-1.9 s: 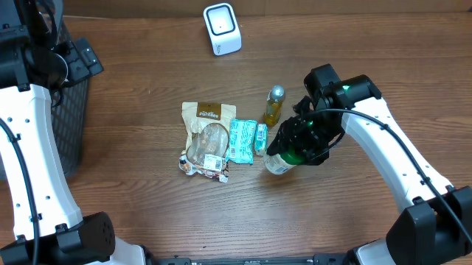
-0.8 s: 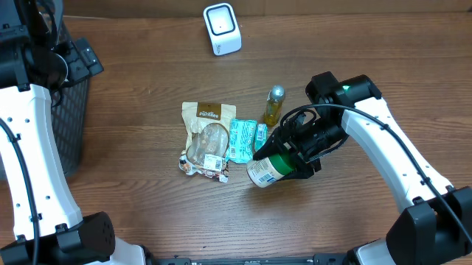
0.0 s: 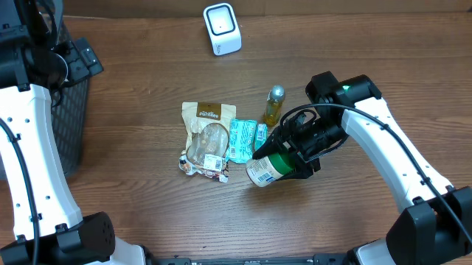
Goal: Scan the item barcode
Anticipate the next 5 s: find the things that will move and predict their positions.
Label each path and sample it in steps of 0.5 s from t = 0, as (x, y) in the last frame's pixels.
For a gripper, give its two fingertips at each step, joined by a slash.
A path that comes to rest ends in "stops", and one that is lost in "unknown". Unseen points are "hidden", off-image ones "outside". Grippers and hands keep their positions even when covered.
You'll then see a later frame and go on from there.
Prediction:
white jar with green lid: (269, 168) (265, 165) (291, 152) hidden (308, 54) (271, 41) (251, 29) (238, 15) (230, 5) (225, 1) (225, 4)
robot's right gripper: (258, 161)/(274, 178) (254, 157)/(269, 176) (284, 145)/(304, 155) (298, 90)/(321, 94) (296, 53)/(321, 55) (261, 44)/(283, 45) (245, 33)/(265, 33) (233, 18)/(252, 17) (225, 5)/(243, 3) (218, 9)/(235, 6) (219, 10)/(235, 7)

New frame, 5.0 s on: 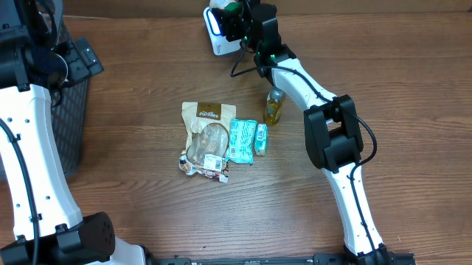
white jar with green lid: (225, 4) (226, 7) (227, 8) (227, 9) (269, 30) (322, 56) (364, 80) (367, 96) (370, 112) (372, 117) (372, 117)
robot's right gripper: (219, 10)/(235, 7) (220, 11)/(236, 9) (221, 14)/(237, 11) (221, 13)/(237, 11) (222, 17)/(238, 15) (310, 2)/(329, 8) (361, 84)/(378, 95) (365, 104)/(382, 115) (362, 109)/(382, 123) (360, 108)/(385, 124) (334, 76)/(363, 88)

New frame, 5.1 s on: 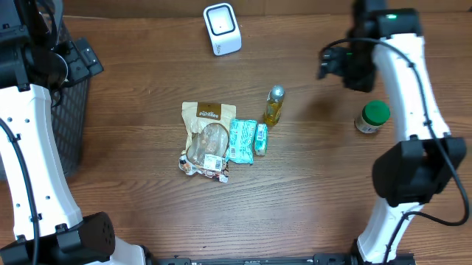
robot's right gripper: (316, 77)/(345, 87) (262, 75)/(299, 80) (261, 82)/(296, 91) (265, 82)/(298, 92) (265, 92)/(296, 101) (264, 93)/(294, 102) (267, 96)/(291, 104) (271, 98)/(287, 103) (272, 102)/(288, 103) (268, 100)/(291, 101) (275, 102)/(286, 101)

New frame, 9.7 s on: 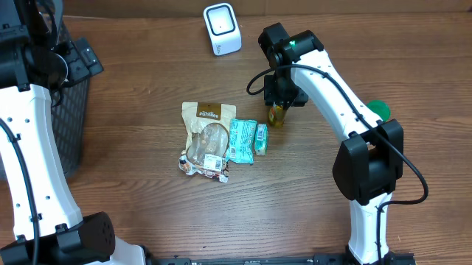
yellow bottle with silver cap: (278, 108) (284, 104) (302, 95) (297, 92) (288, 114) (278, 136) (283, 138) (302, 75) hidden hidden hidden
robot's right gripper: (274, 104)/(291, 105) (282, 102)/(291, 103) (312, 87)/(318, 90) (312, 88)/(317, 89) (307, 120)/(311, 120) (291, 136)/(294, 138) (293, 135)/(297, 136) (319, 71)/(329, 73) (261, 30)/(272, 27) (223, 22)/(231, 15) (224, 7)/(230, 0)

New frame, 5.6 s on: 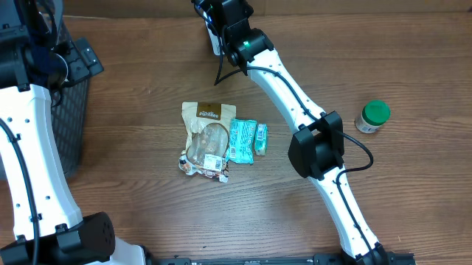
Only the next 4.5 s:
robot's right gripper: (225, 6)/outside (228, 7)/(234, 0) (244, 15)/(252, 8) (342, 42)/(352, 41) (364, 73)/(373, 75) (357, 82)/(374, 86) (354, 67)/(390, 76) (329, 58)/(349, 68) (271, 99)/(292, 103) (254, 128)/(277, 128)

